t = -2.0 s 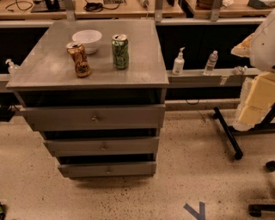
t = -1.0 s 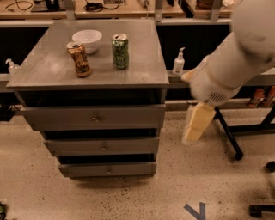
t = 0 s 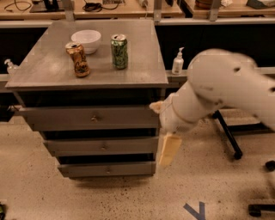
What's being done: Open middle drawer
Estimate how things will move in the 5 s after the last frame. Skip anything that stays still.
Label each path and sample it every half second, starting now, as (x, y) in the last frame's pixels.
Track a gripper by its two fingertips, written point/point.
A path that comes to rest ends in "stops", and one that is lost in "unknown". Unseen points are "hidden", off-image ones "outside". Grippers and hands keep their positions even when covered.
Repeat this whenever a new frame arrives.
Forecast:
robot gripper: (150, 106)/(162, 167) (126, 135)/(139, 196) (121, 137)/(133, 197) (109, 141)/(124, 193) (98, 144)/(115, 189) (99, 143)/(118, 186) (101, 142)/(120, 182) (113, 136)/(130, 174) (125, 130)/(139, 167) (128, 134)/(138, 166) (129, 134)/(137, 166)

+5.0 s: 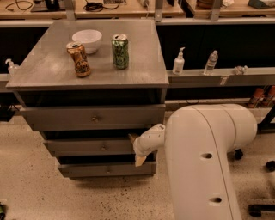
robot gripper: (129, 134)/(137, 166) (129, 135)/(137, 166) (129, 136)/(137, 166) (129, 135)/(138, 168) (129, 134)/(141, 171) (129, 131)/(141, 166) (129, 134)/(139, 164) (128, 139)/(134, 160) (128, 144)/(133, 159) (129, 144)/(137, 168) (131, 150)/(145, 183)

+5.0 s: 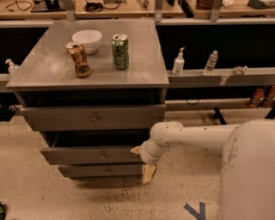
robot gripper: (131, 150)/(145, 183) (134, 149)/(152, 190) (133, 144)/(149, 184) (131, 141)/(144, 177) (128, 143)/(138, 172) (128, 144)/(136, 170) (128, 146)/(136, 170) (128, 145)/(137, 171) (128, 142)/(140, 175) (128, 141)/(141, 176) (128, 145)/(137, 171)

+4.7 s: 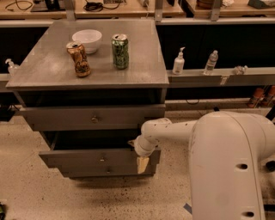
gray wooden drawer: (101, 151) (101, 152) (100, 154) (100, 155) (100, 157) (100, 157) (100, 158) (100, 159) (100, 160) stops
robot gripper: (128, 142)/(139, 174) (129, 147)/(136, 170) (128, 149)/(136, 173) (125, 150)/(139, 179) (123, 151)/(142, 186) (119, 154)/(135, 185) (116, 158)/(128, 184) (113, 161)/(124, 185) (114, 164)/(128, 189) (115, 167)/(132, 193) (114, 162)/(133, 192)

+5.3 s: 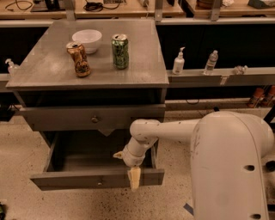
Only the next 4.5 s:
robot gripper: (113, 156)/(134, 191) (118, 158)/(136, 195) (126, 164)/(142, 205) (126, 166)/(138, 198) (126, 168)/(134, 191) (125, 171)/(131, 186) (125, 175)/(128, 185) (125, 177)/(128, 186) (125, 178)/(130, 190) (125, 179)/(131, 193)

